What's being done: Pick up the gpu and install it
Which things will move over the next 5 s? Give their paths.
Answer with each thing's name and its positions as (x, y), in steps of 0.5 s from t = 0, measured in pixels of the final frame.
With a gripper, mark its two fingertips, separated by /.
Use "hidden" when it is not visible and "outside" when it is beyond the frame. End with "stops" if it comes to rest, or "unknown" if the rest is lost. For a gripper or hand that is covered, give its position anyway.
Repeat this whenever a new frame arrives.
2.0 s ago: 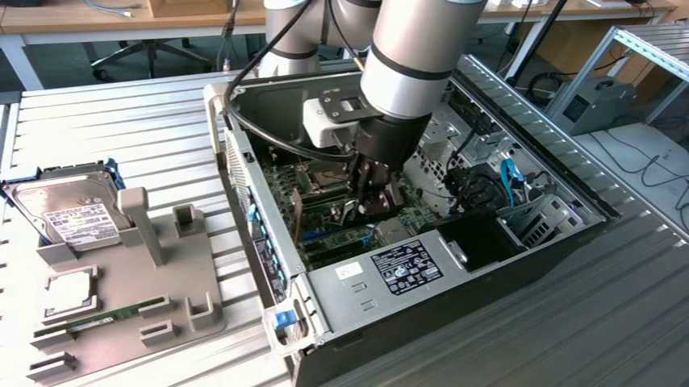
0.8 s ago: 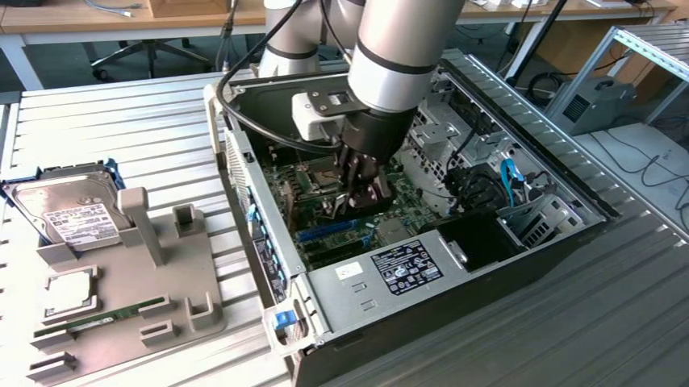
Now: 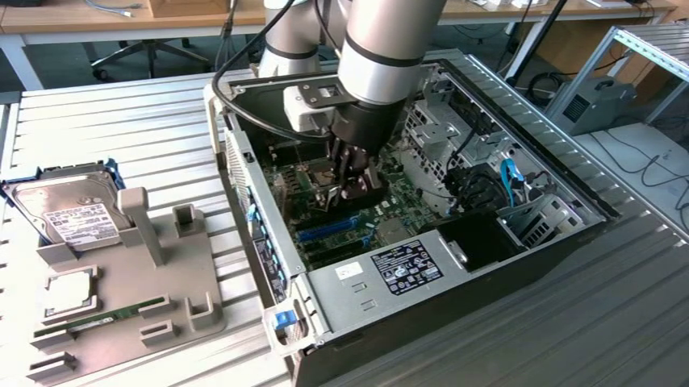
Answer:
black graphics card: (336, 201) (333, 204) (330, 206) (330, 208) (329, 210) stops
gripper: (337, 193)/(342, 201) (335, 195)/(340, 204) (334, 199)/(338, 208) (332, 201)/(336, 210) (332, 205)/(336, 213) stops

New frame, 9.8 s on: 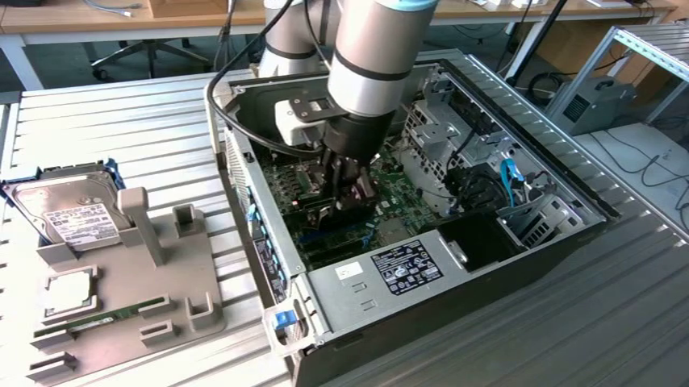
gripper: (329, 196)/(338, 212) (337, 198)/(341, 207) (347, 200)/(348, 200) (351, 198)/(351, 199) (351, 198)/(351, 199) (346, 197)/(346, 197) (338, 198)/(339, 198) (328, 201)/(328, 202) (323, 203)/(323, 204) (318, 206)/(319, 206) (318, 206)/(318, 207)

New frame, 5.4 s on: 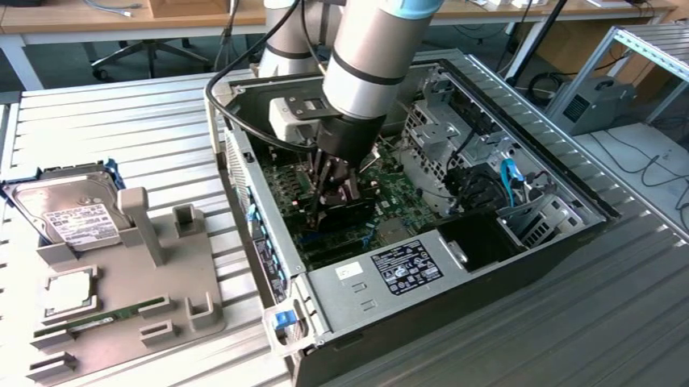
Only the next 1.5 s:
gripper: (318, 207)/(318, 207) (318, 204)/(319, 205) (332, 196)/(332, 197) (342, 193)/(342, 193)

